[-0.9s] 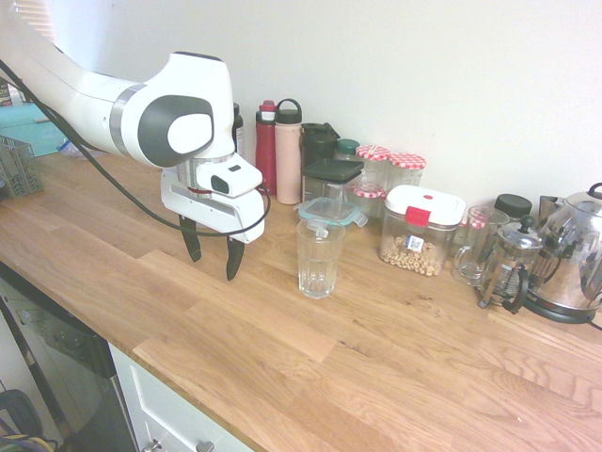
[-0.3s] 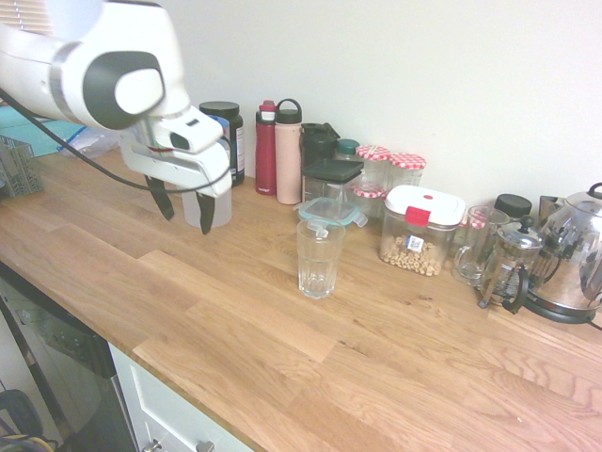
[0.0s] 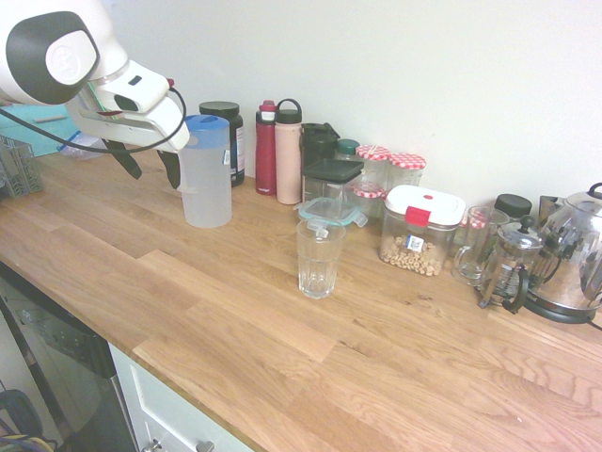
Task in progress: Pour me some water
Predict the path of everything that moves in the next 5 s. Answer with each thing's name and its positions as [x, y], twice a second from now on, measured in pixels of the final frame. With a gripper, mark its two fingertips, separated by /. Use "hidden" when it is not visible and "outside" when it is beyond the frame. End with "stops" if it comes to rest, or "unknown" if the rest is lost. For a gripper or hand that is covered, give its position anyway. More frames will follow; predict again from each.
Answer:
translucent pitcher with blue lid: [204, 171] [205, 171] [206, 171] [206, 170] [205, 170] [192, 159] [175, 180] [210, 215] [282, 236] [357, 256] [382, 252]
gripper: [177, 181]/[140, 173] [188, 155]/[156, 150] [204, 154]/[176, 149] [199, 154]/[184, 151] [193, 153]/[188, 152] [175, 137]/[171, 137] [159, 149]/[154, 149] [214, 184]/[207, 184] [341, 223]/[333, 225] [390, 201]/[384, 203] [390, 184]/[385, 187]

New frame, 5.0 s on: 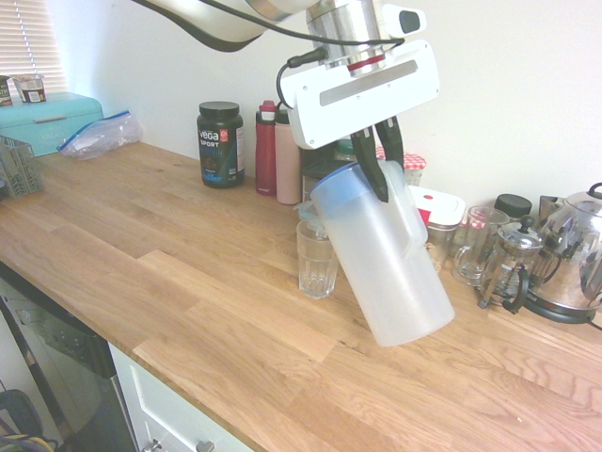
translucent pitcher with blue lid: [382, 252] [393, 267] [392, 267] [389, 254] [382, 218] [354, 215] [254, 203] [174, 144] [182, 145] [191, 158] [199, 170]
gripper: [390, 184]/[385, 187] [392, 194]/[388, 197] [391, 191]/[387, 195] [384, 187]/[379, 190] [399, 143]/[391, 146] [381, 191]/[372, 191] [255, 183]/[248, 182] [140, 131]/[136, 131] [155, 117]/[152, 117] [173, 143]/[170, 143] [179, 154]/[176, 154]

